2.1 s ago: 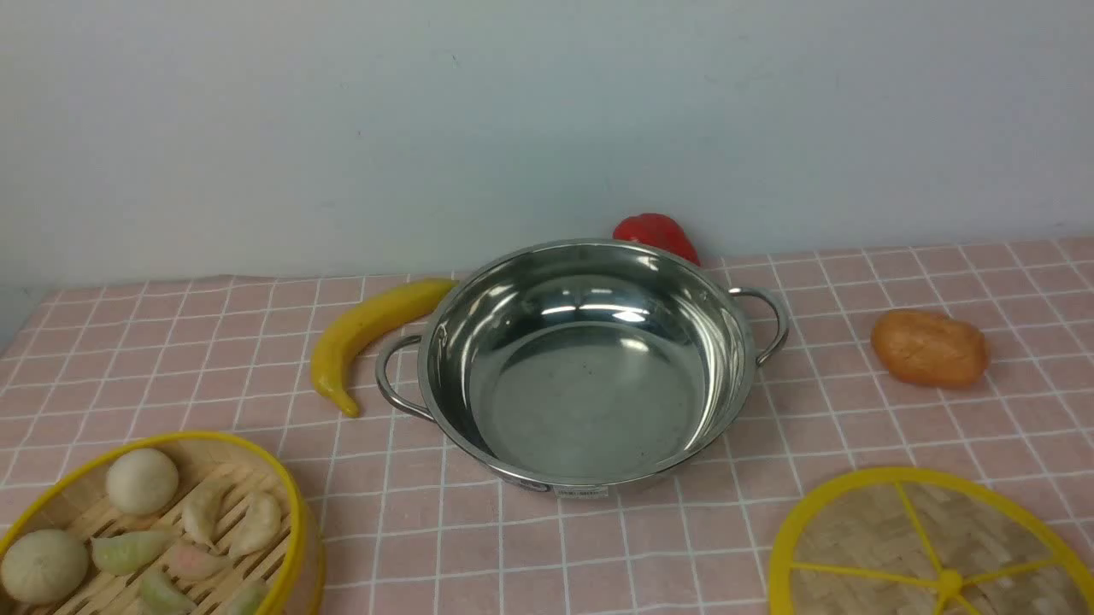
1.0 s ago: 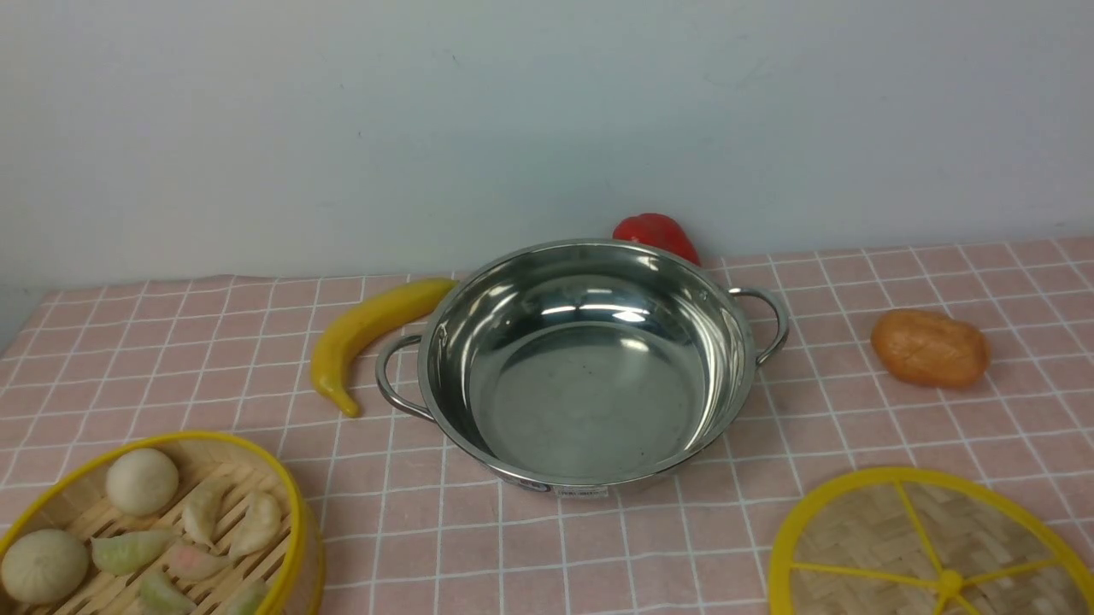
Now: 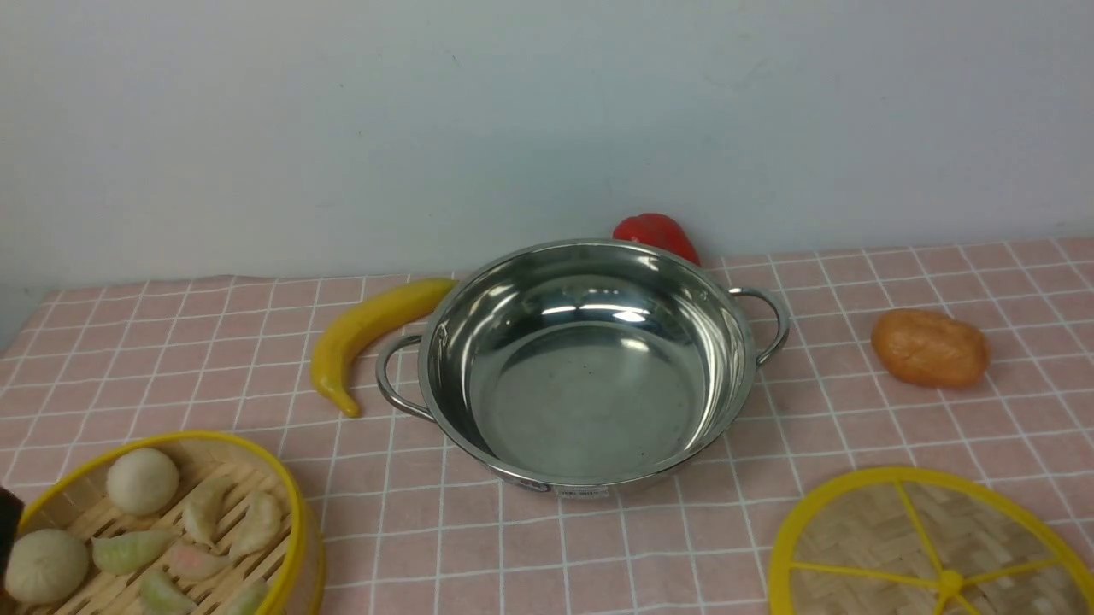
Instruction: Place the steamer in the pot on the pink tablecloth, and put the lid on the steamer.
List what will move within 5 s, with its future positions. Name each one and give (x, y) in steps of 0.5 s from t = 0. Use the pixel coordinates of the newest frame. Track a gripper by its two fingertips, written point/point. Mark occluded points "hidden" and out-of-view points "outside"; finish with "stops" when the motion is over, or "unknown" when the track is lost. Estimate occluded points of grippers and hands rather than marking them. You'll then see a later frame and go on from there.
bamboo steamer with dumplings: (145, 567) (145, 567) (145, 567) (145, 567) (145, 567) (145, 567) (139, 562) (128, 492) (262, 333) (475, 251) (552, 319)
robot's left gripper: outside outside outside outside outside outside outside (160, 576)/(166, 583) (267, 402)/(271, 411) (533, 368)/(534, 378) (579, 417)/(579, 425)

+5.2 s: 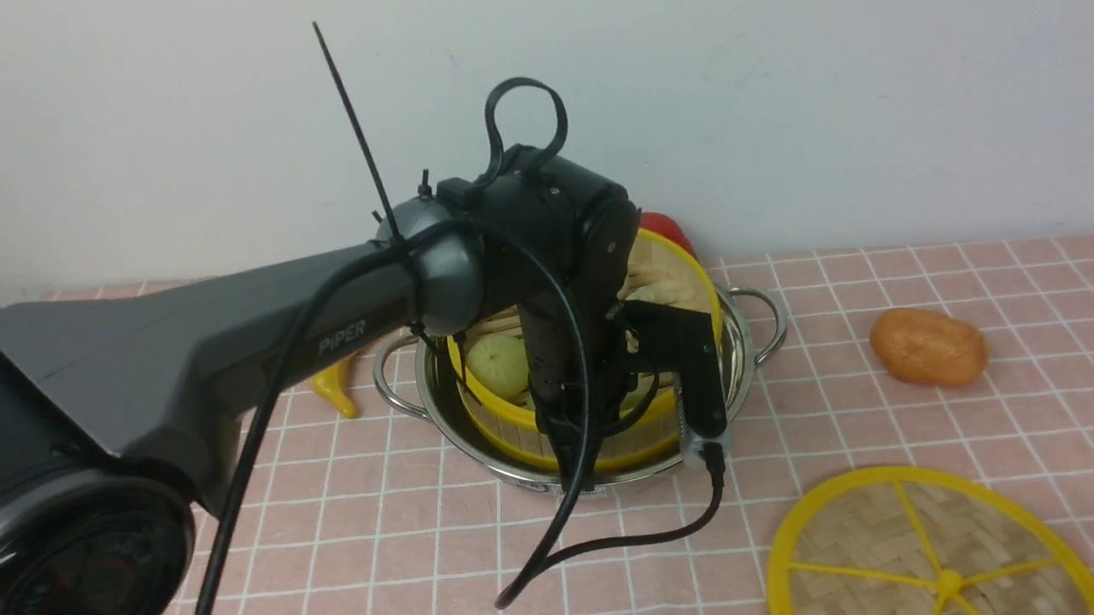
robot's left gripper: (583, 432)/(583, 440) (582, 437)/(583, 457) (530, 330)/(543, 403) (349, 155)/(349, 155) (268, 83)/(273, 88) (72, 301)/(82, 305) (34, 591)/(53, 592) outside stops

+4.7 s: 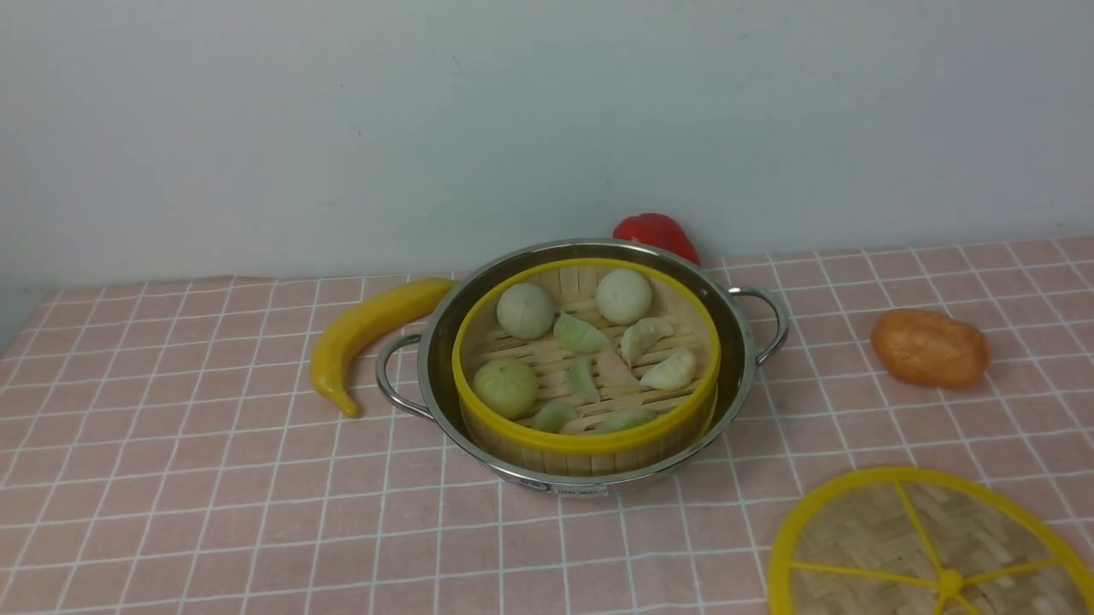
yellow-rimmed woven lid: (945, 591) (945, 591) (945, 591) (946, 591) (948, 590) (954, 593) (935, 399) (718, 280) (586, 268) (610, 304) (609, 323)
robot's right gripper: outside outside outside (964, 512)/(1003, 505) (954, 586)/(990, 567) (954, 594)/(975, 584) (982, 414)/(1008, 406) (728, 203)/(745, 190) (602, 244)/(614, 228) (622, 284)/(636, 269) (620, 300)/(632, 284)

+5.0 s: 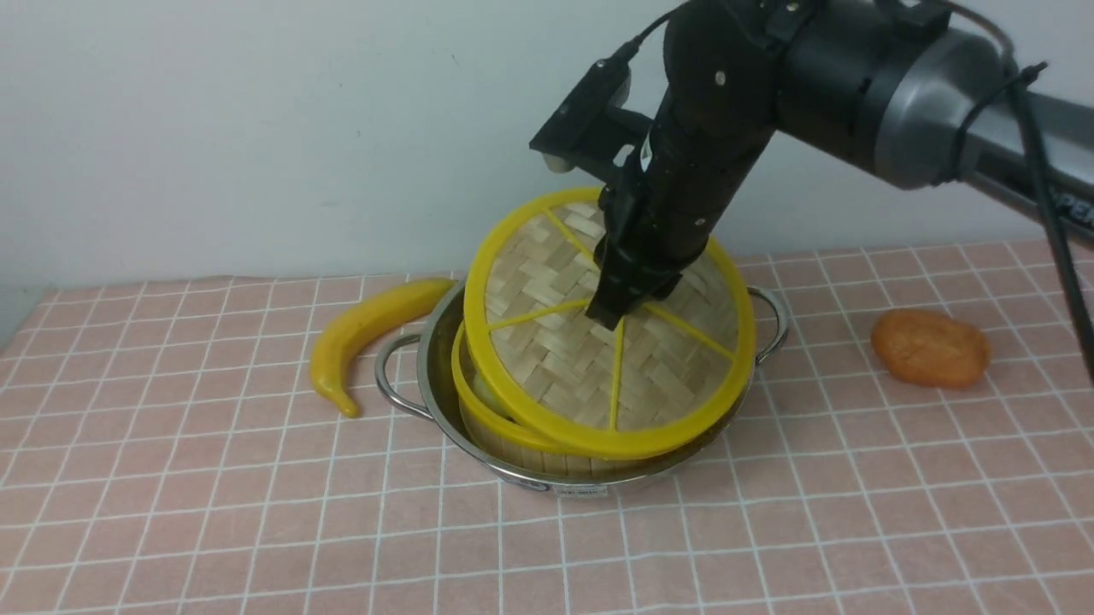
bamboo steamer with dumplings: (585, 364) (585, 364) (585, 364) (585, 364) (586, 363) (588, 363) (590, 362) (594, 361) (598, 360) (602, 359) (607, 357)
yellow-rimmed woven lid: (609, 323) (592, 319) (586, 316) (584, 329) (584, 336) (586, 338) (588, 340) (593, 339) (597, 338) (602, 337) (607, 335)
steel pot: (585, 366) (585, 366) (585, 366) (585, 366) (586, 365) (589, 365) (591, 364) (595, 363) (598, 362) (602, 360) (607, 359)
robot's right gripper: (620, 300)/(632, 284) (588, 299)/(599, 282) (588, 291)/(598, 274) (579, 293)/(589, 277) (572, 304)/(582, 289) (574, 308)/(584, 293) (583, 307)/(594, 294) (592, 299)/(604, 286) (593, 291)/(605, 278) (596, 295)/(608, 282) (608, 300)/(620, 288)

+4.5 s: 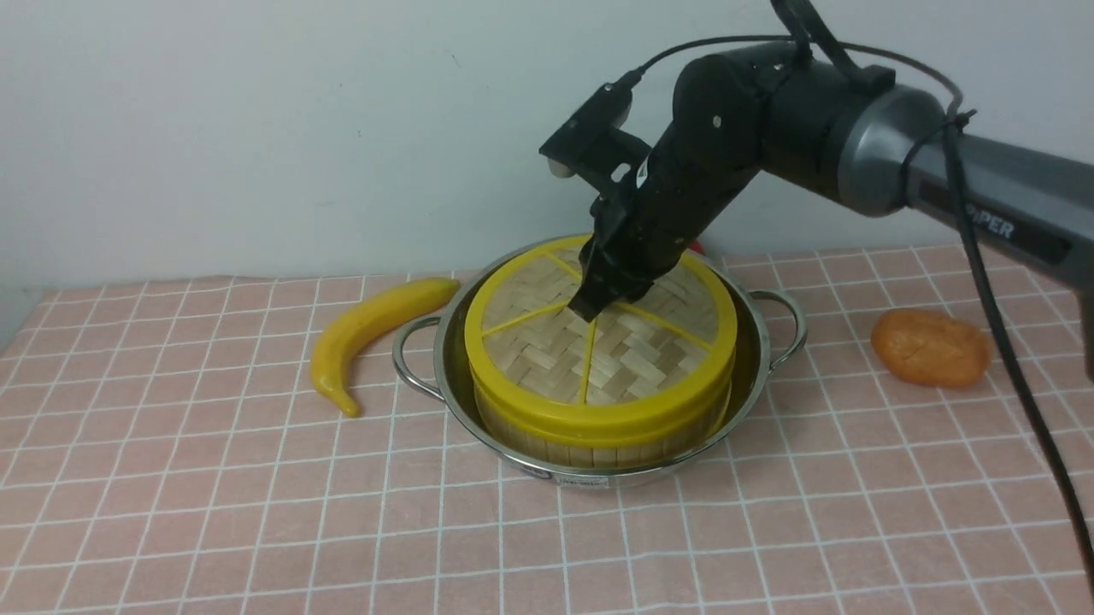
robot's right gripper: (596, 295)/(608, 282) (608, 300)/(620, 288) (610, 301)/(622, 290) (610, 298)/(622, 286) (590, 299)/(610, 281) (527, 269)/(556, 254) (449, 85)/(449, 85) (398, 89)/(401, 90) (710, 302)/(718, 294) outside outside

